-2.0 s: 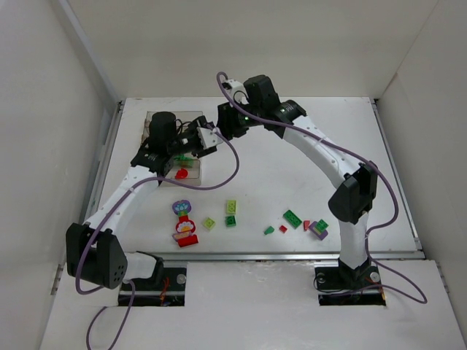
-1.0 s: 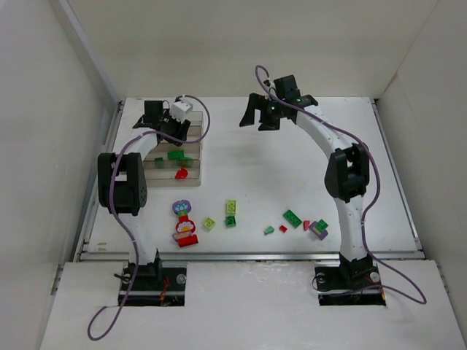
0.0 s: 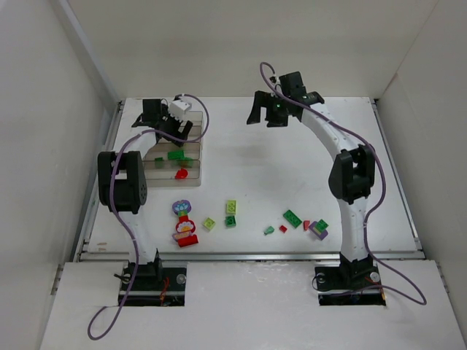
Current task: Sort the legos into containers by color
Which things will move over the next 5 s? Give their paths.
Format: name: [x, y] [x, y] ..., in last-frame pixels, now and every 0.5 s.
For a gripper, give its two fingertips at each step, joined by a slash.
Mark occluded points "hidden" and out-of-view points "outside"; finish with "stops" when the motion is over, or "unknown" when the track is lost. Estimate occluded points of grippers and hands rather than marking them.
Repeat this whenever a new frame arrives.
lime green rectangular brick: [231, 206] [231, 206] [231, 206] [231, 206] [229, 204] [225, 184] [221, 118] [220, 130] [215, 135] [218, 131] [214, 130]
robot's left gripper: [170, 127]/[186, 138] [138, 106]/[164, 115] [120, 149]/[152, 155] [116, 157]/[150, 163] [118, 160]/[151, 166] [134, 158]/[162, 170] [181, 115]/[196, 142] [207, 107]/[217, 135] [210, 119]/[218, 148] [217, 121]/[221, 139] [218, 118]/[224, 138]
robot's right gripper: [248, 123]/[266, 126] [232, 145]/[253, 140] [230, 195]/[251, 190] [222, 201]/[242, 198] [226, 206]/[237, 204] [211, 187]/[219, 184] [214, 111]/[219, 108] [214, 127]/[217, 125] [208, 130]/[212, 127] [212, 124]/[216, 122] [212, 123]/[216, 121]

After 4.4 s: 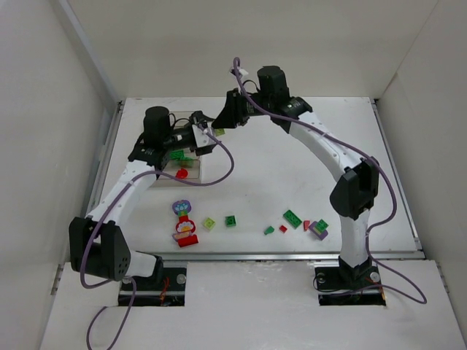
lime green rectangular brick: [219, 131] [215, 130] [211, 129] [205, 129] [190, 135] [176, 141] [165, 145] stops
robot's left gripper: [217, 121]/[221, 140] [217, 117]/[224, 140] [218, 119]/[222, 131] [193, 125]/[200, 133] [169, 131]/[177, 134] [166, 129]/[184, 139] [144, 117]/[170, 132] [135, 148]/[164, 152] [137, 144]/[165, 149] [136, 145]/[165, 149] [128, 145]/[157, 147]
robot's right gripper: [212, 125]/[215, 123] [212, 123]/[216, 121] [213, 123]/[216, 120] [226, 114]/[238, 114] [235, 112]/[248, 116] [235, 111]/[248, 115] [226, 157]/[244, 148] [230, 216]/[243, 200] [222, 230]/[233, 213] [226, 227]/[233, 216] [217, 205]/[223, 197]

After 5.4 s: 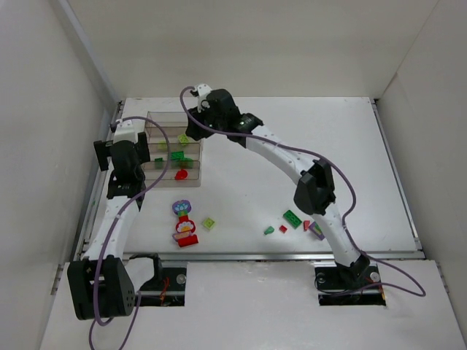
lime green square brick: [209, 223] [209, 223] [209, 223] [209, 223] hidden hidden hidden hidden hidden hidden [182, 136]
robot's left gripper: [105, 153]/[134, 146] [101, 155]/[131, 148] [137, 150]/[162, 161] [212, 190]/[198, 214] [222, 214]/[203, 229] [222, 215]/[208, 228] [221, 203]/[217, 210] [183, 116]/[189, 120] [174, 128]/[184, 132] [162, 122]/[184, 131] [162, 110]/[186, 124]
robot's right gripper: [186, 134]/[195, 128] [176, 152]/[189, 145] [182, 147]/[199, 139] [225, 127]/[246, 122] [233, 147]/[253, 142] [235, 152]/[256, 146] [240, 146]/[261, 141] [262, 116]/[284, 117] [258, 126]/[280, 127] [268, 148]/[291, 147] [278, 212]/[301, 207]

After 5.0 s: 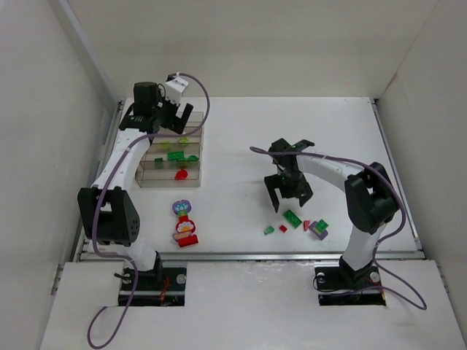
long dark green brick: [293, 218] [293, 218] [292, 218] [255, 136] [240, 127] [225, 118] hidden hidden [172, 157] hidden hidden
robot's left gripper: [162, 108]/[185, 122] [162, 122]/[186, 136] [161, 126]/[185, 139] [179, 119]/[199, 139] [222, 117]/[239, 131] [230, 123]/[232, 125] [170, 133]/[172, 135] [165, 144]/[167, 150] [162, 132]/[169, 154] [160, 116]/[177, 135] [162, 129]/[182, 146]
robot's right gripper: [277, 211]/[300, 206] [284, 218]/[298, 213] [284, 215]/[292, 212] [248, 125]/[256, 126] [231, 106]/[238, 108] [226, 106]/[233, 109] [232, 110]/[250, 117] [237, 110]/[256, 115] [243, 114]/[264, 118] [252, 208]/[269, 192] [257, 230]/[272, 214]

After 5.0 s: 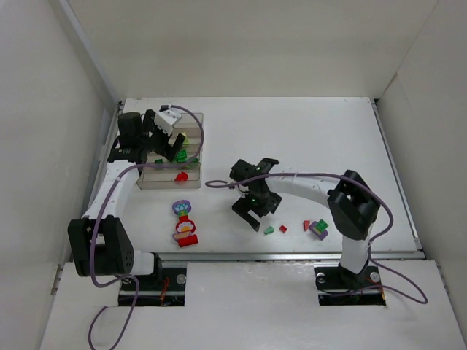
small green piece: [269, 230] [263, 223] [258, 215] [246, 192] hidden hidden hidden hidden hidden hidden hidden
robot's left gripper: [162, 129]/[182, 146] [164, 129]/[183, 145] [163, 128]/[183, 145] [168, 129]/[185, 147] [205, 101]/[218, 128] [219, 105]/[226, 126] [218, 111]/[222, 124] [221, 118]/[223, 125] [218, 120]/[220, 124] [175, 130]/[178, 133] [160, 149]/[164, 153]
robot's right gripper: [257, 230]/[272, 214] [262, 236]/[274, 226] [266, 235]/[272, 229] [234, 165]/[241, 162] [216, 128]/[221, 127] [216, 124]/[220, 123] [217, 122]/[221, 122] [216, 123]/[220, 122] [212, 123]/[222, 122] [231, 114]/[245, 119] [233, 121]/[249, 126]

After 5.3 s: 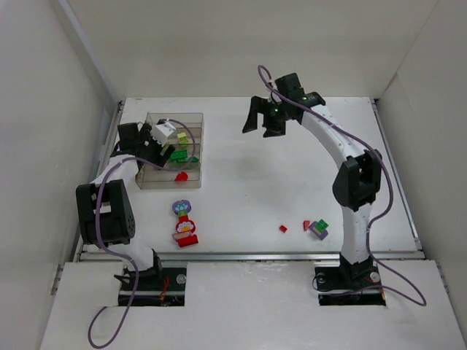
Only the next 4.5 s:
green, lime and purple brick stack: [319, 229] [319, 229] [319, 229] [319, 229] [313, 214] [300, 179] [264, 149] [225, 124] [227, 126] [244, 118]
small red wedge piece: [306, 225] [306, 225] [306, 225] [306, 225] [303, 223] [297, 220] stops
robot's left gripper: [152, 144]/[167, 157] [155, 127]/[174, 141] [160, 143]/[180, 156] [161, 140]/[181, 155] [161, 140]/[182, 155] [170, 139]/[189, 156] [203, 131]/[213, 157] [218, 118]/[224, 143] [218, 123]/[220, 132] [195, 126]/[199, 133]
robot's right gripper: [244, 131]/[263, 135] [296, 182]/[321, 189] [311, 217]/[336, 226] [308, 217]/[328, 226] [311, 223]/[321, 227] [304, 188]/[312, 192] [235, 126]/[242, 127] [218, 121]/[224, 121] [221, 124]/[226, 124] [238, 117]/[244, 117]

